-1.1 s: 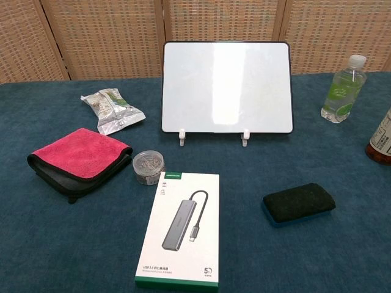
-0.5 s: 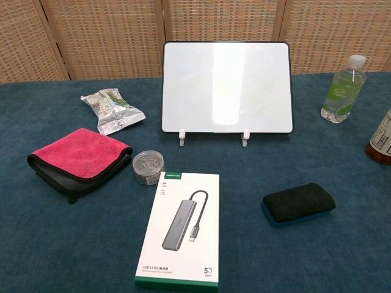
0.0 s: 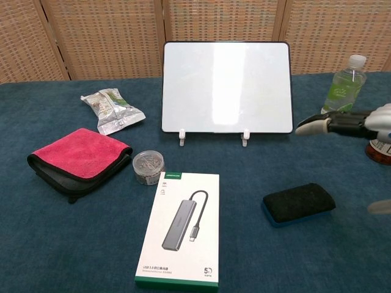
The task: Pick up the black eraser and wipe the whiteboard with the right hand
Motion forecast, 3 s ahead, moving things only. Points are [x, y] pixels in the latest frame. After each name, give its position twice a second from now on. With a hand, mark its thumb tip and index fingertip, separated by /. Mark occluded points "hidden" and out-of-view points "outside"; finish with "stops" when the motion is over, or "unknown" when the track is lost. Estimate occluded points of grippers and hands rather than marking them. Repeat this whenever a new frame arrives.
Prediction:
black eraser with blue base: [299, 204] [299, 204] [299, 204] [289, 196] [266, 115] [253, 98] [246, 100]
right robot hand: [370, 209]/[297, 131] [334, 219]/[274, 165] [312, 219]/[269, 185] [298, 213]/[270, 182] [268, 131]/[254, 101] [254, 111]/[240, 80] [249, 110]/[223, 54]

